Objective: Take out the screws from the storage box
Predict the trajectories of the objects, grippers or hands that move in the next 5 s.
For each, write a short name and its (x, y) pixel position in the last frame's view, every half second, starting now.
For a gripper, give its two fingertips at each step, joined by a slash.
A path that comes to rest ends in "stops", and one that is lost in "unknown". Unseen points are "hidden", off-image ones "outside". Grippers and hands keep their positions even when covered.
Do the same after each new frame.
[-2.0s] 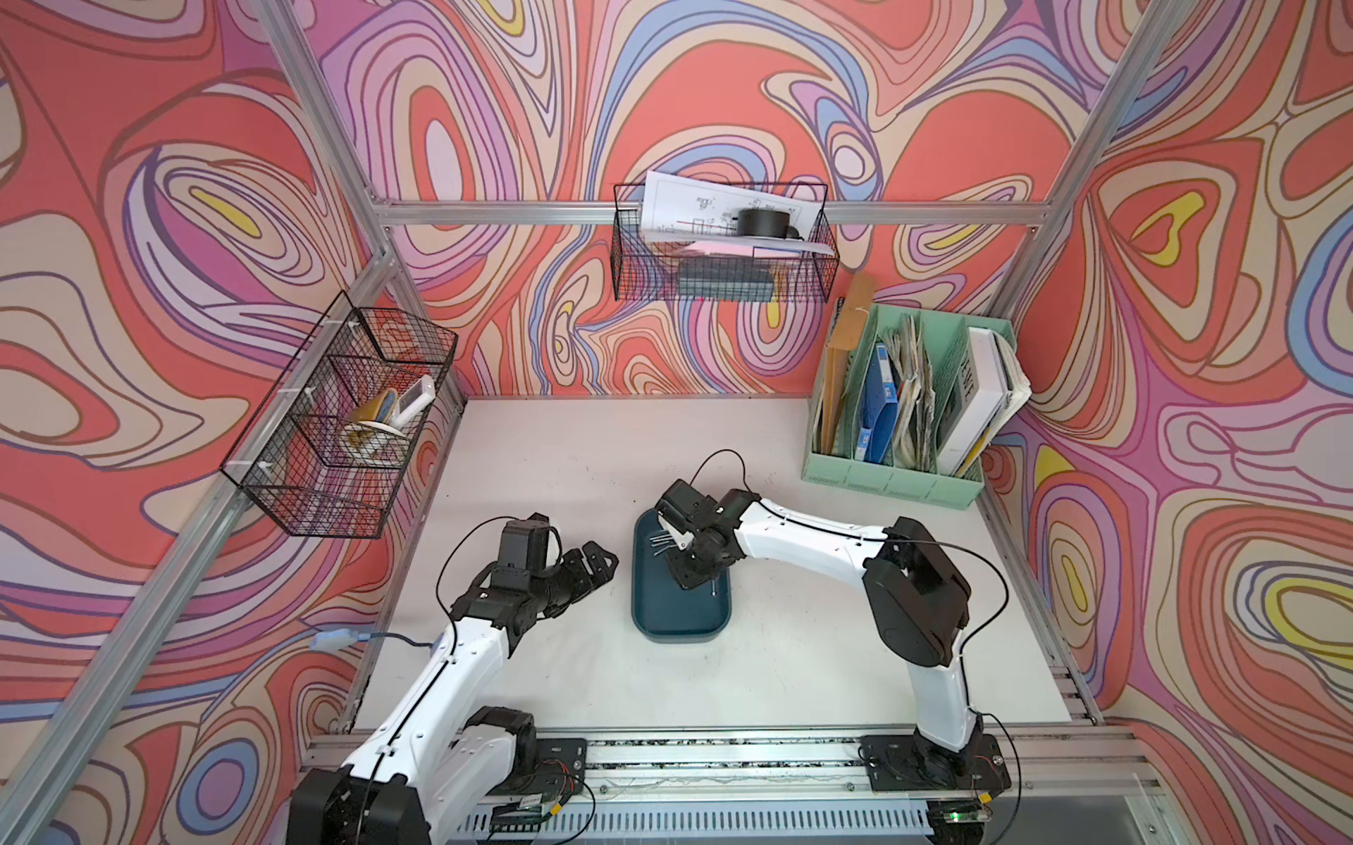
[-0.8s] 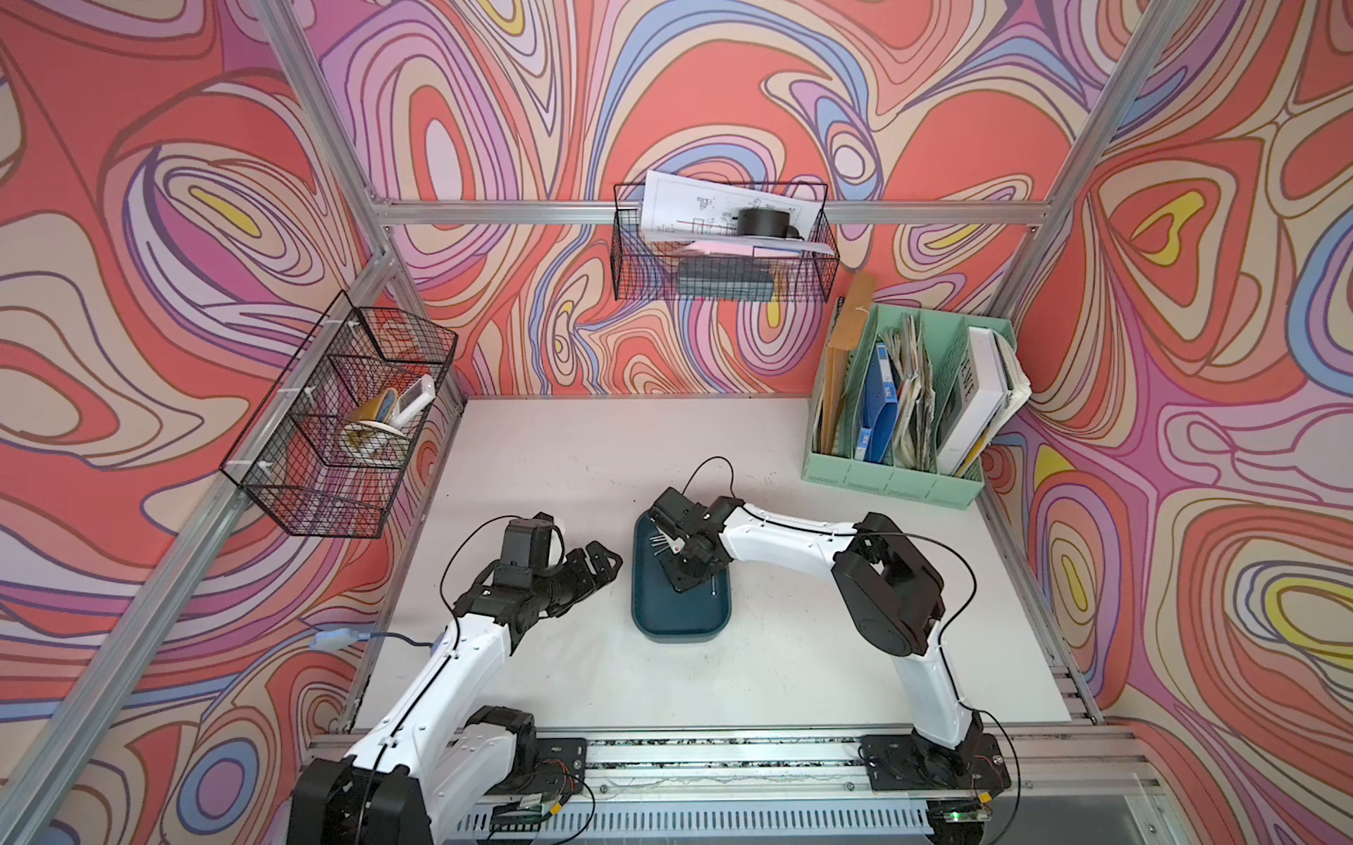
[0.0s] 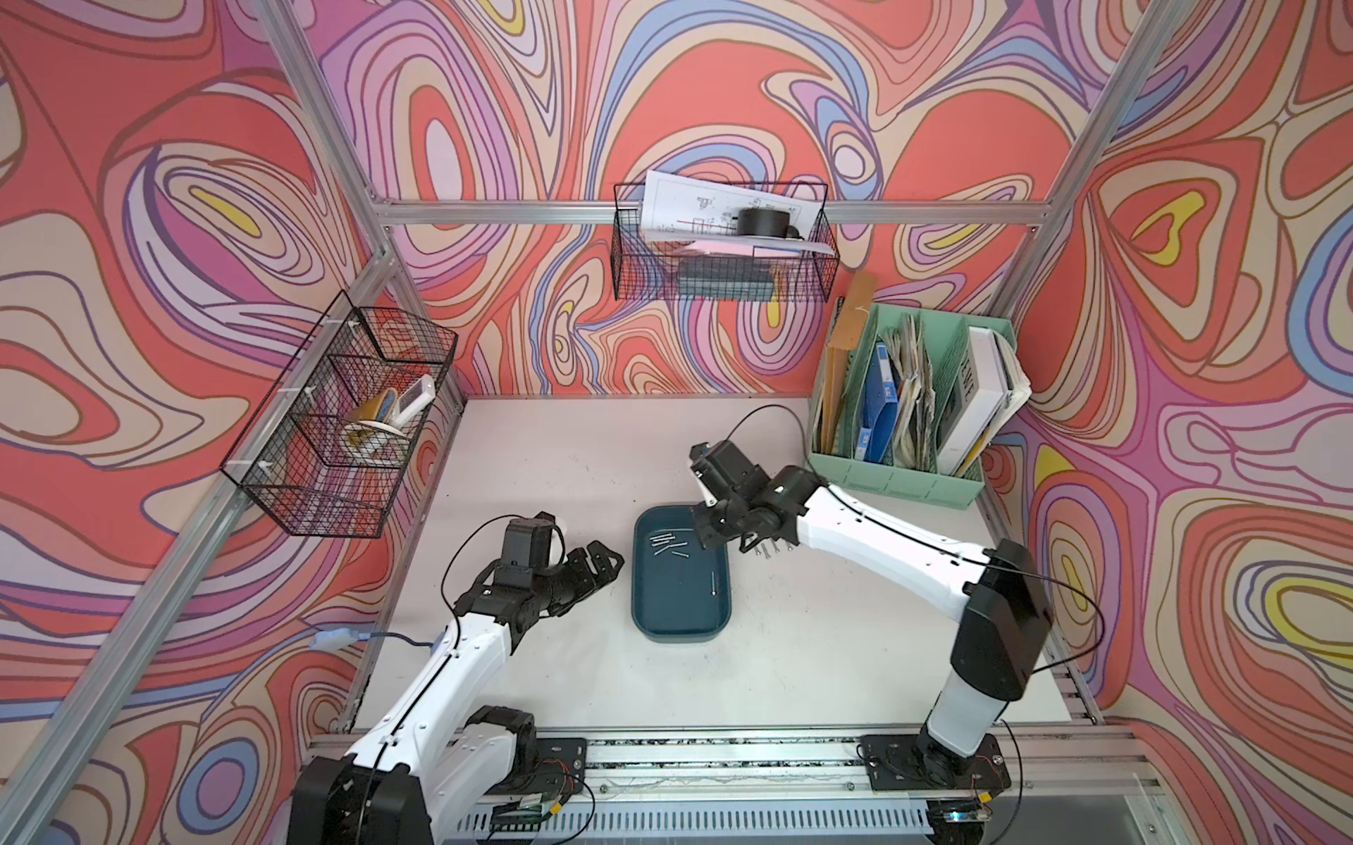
robot's right gripper: (703, 524)/(705, 523) (805, 537)/(807, 537) (802, 558)/(804, 557) (795, 555)/(806, 555) (741, 500)/(753, 496) (683, 555)/(691, 548) (687, 566)/(696, 558) (686, 562)/(696, 553) (683, 561)/(689, 556) stops

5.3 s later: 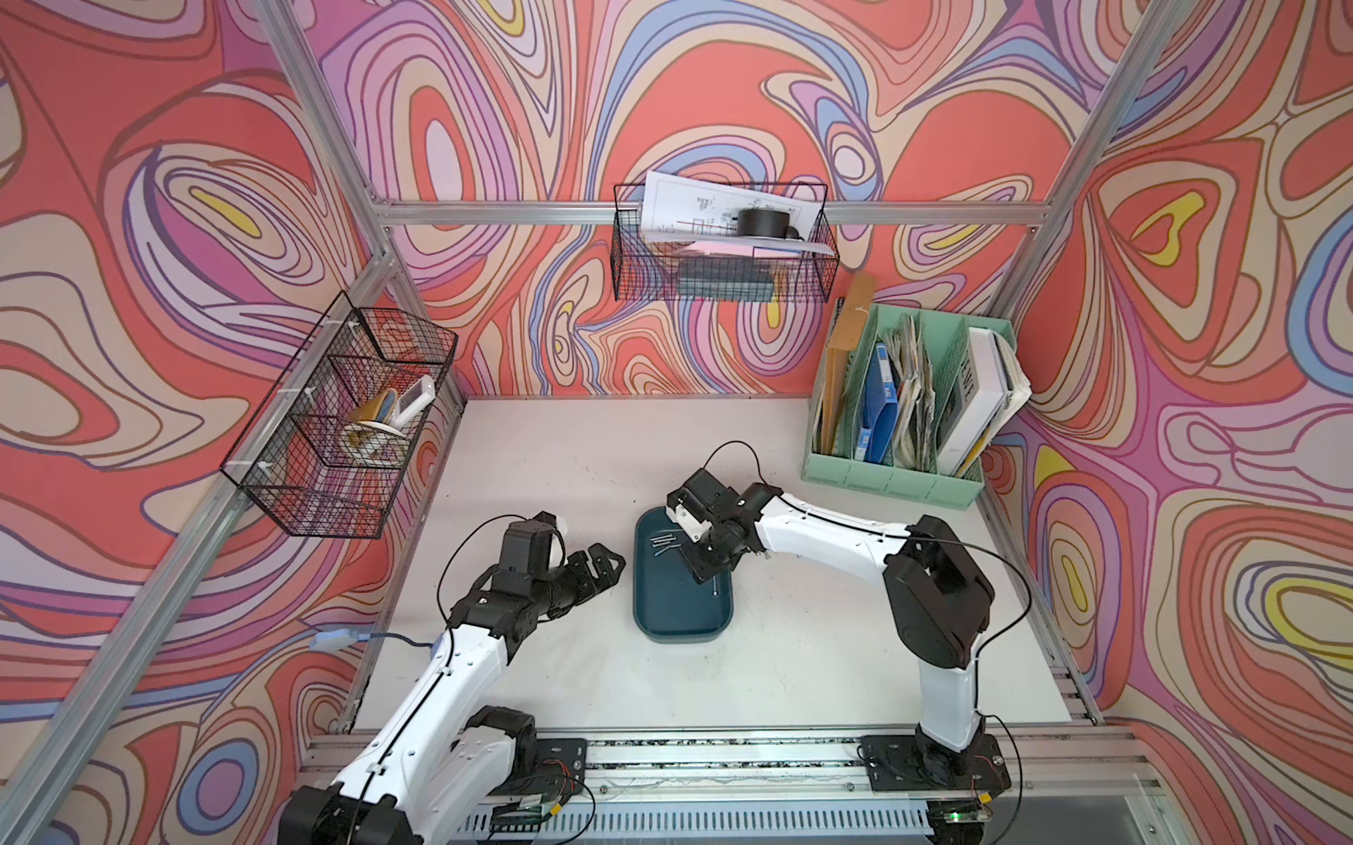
robot's right gripper: (694, 567)/(695, 566) (718, 532)/(718, 532) (684, 561)/(695, 555) (675, 577)/(688, 567) (680, 575)/(687, 569) (677, 572)/(679, 571) (681, 578)/(682, 577) (692, 559)/(693, 559) (743, 533)/(744, 533) (768, 578)/(769, 578) (763, 597)/(765, 597)

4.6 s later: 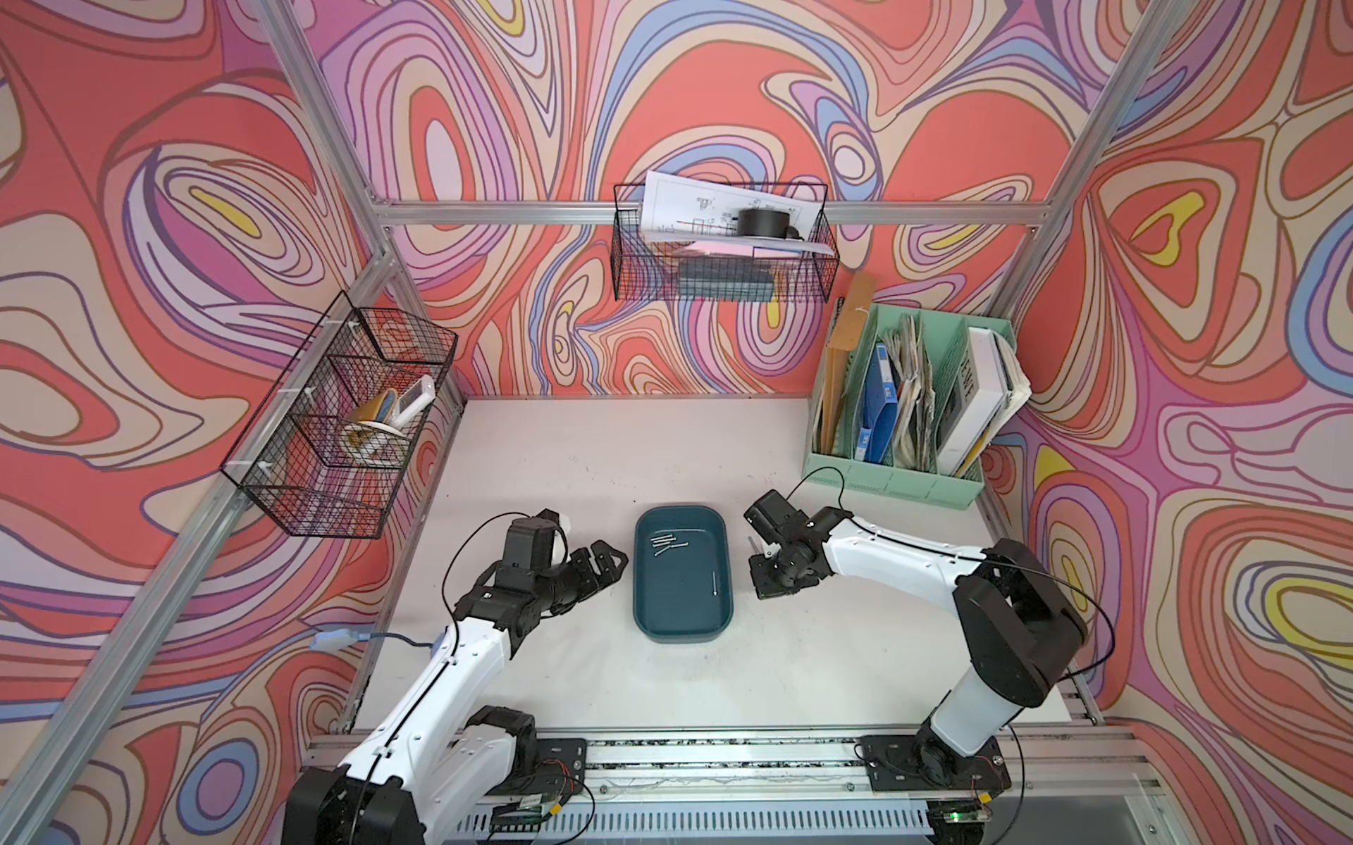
robot's left gripper: (592, 581)/(626, 559) (592, 582)/(626, 559) (594, 580)/(626, 559) (611, 551)/(643, 541) (595, 577)/(631, 562) stops
robot's right gripper: (766, 586)/(767, 586) (760, 598)/(767, 597) (738, 546)/(748, 545) (717, 540)/(725, 539) (697, 578)/(707, 576) (707, 589)/(718, 587) (704, 588)/(707, 587) (695, 584)/(696, 584) (695, 574)/(696, 574) (717, 544)/(718, 544) (786, 572)/(787, 572)

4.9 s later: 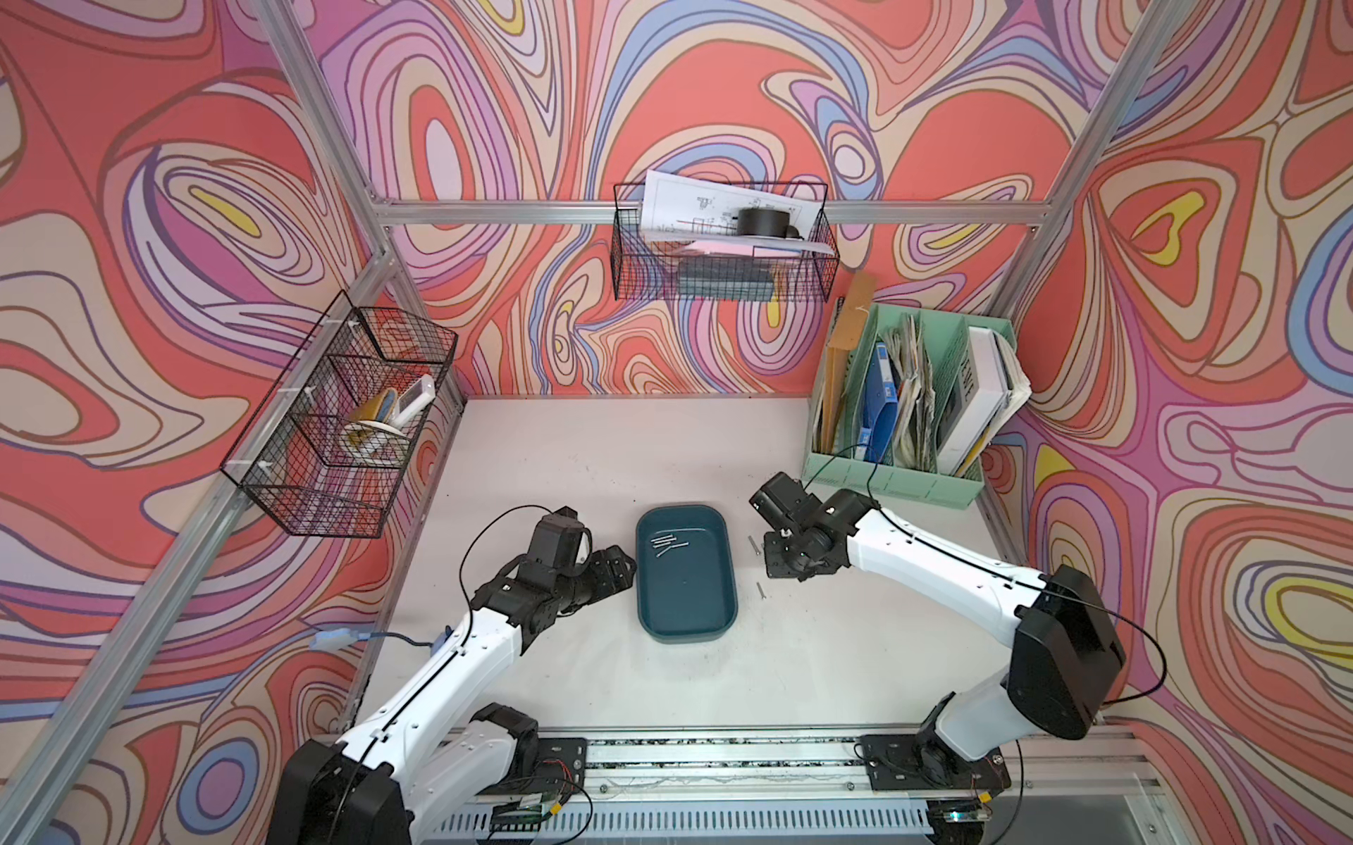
robot's right gripper: (786, 564)/(787, 564) (768, 584)/(769, 584) (770, 588)/(774, 588) (766, 576)/(777, 576) (746, 522)/(757, 525) (678, 515)/(690, 520) (674, 529)/(683, 536) (677, 529)/(682, 531) (672, 548)/(684, 544) stops

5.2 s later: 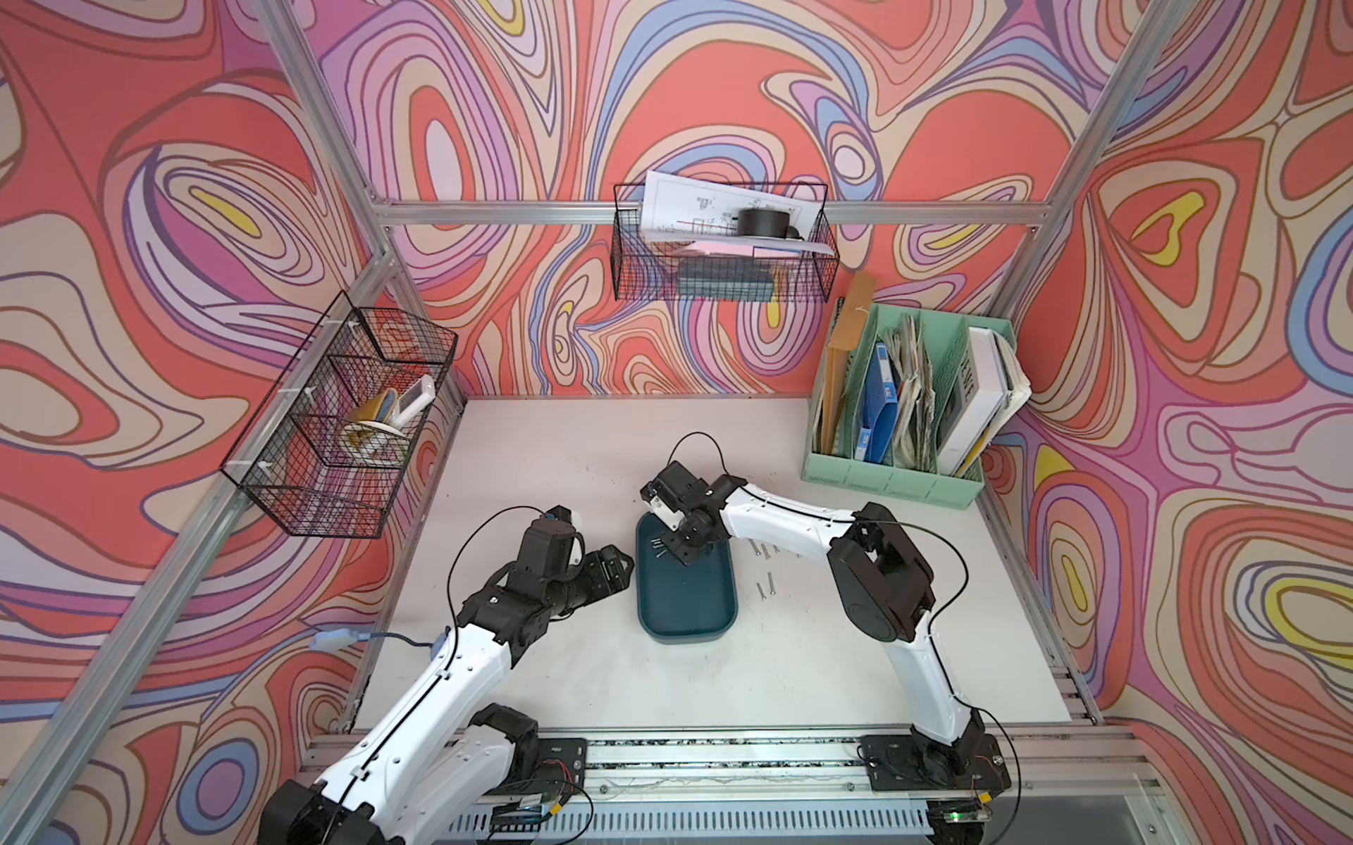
robot's right gripper: (676, 551)/(688, 537) (678, 550)/(690, 538) (678, 549)/(685, 543) (680, 561)/(683, 559) (685, 562)/(688, 560) (691, 534)/(694, 533) (776, 549)/(779, 548) (782, 584)/(786, 583) (778, 590)/(787, 590) (771, 560)/(787, 561) (693, 540)/(707, 545)

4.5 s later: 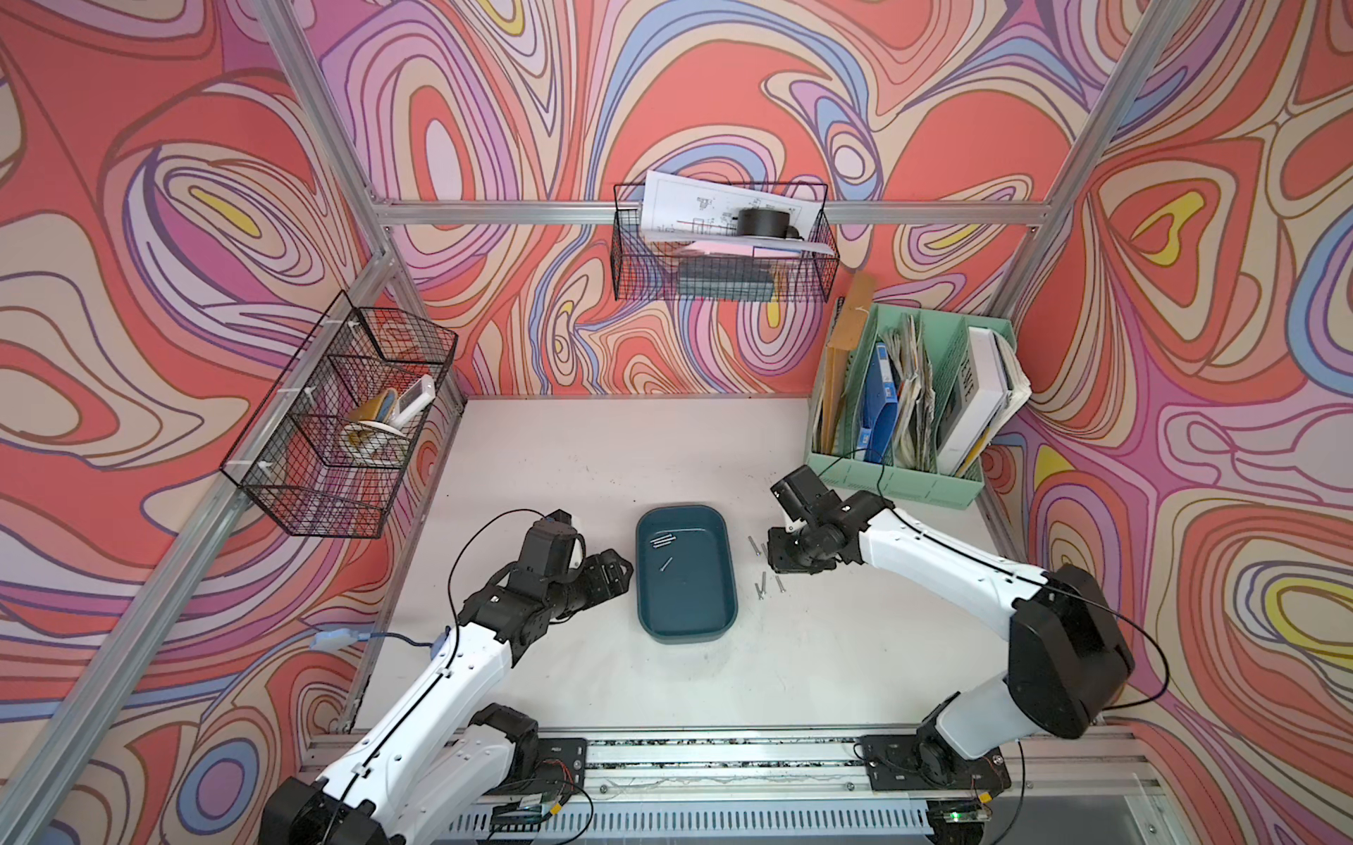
small silver screw: (666, 564) (666, 564) (666, 564) (666, 564) hidden (668, 572) hidden (687, 589) stops
robot's right gripper: (771, 560)/(787, 560) (693, 540)/(707, 545) (675, 563)/(685, 570) (667, 560)/(675, 566) (660, 561)/(662, 562) (673, 573)/(673, 573) (690, 573)/(690, 573) (692, 587)/(693, 587) (692, 587)/(694, 587) (691, 588)/(692, 588) (686, 566)/(687, 566)

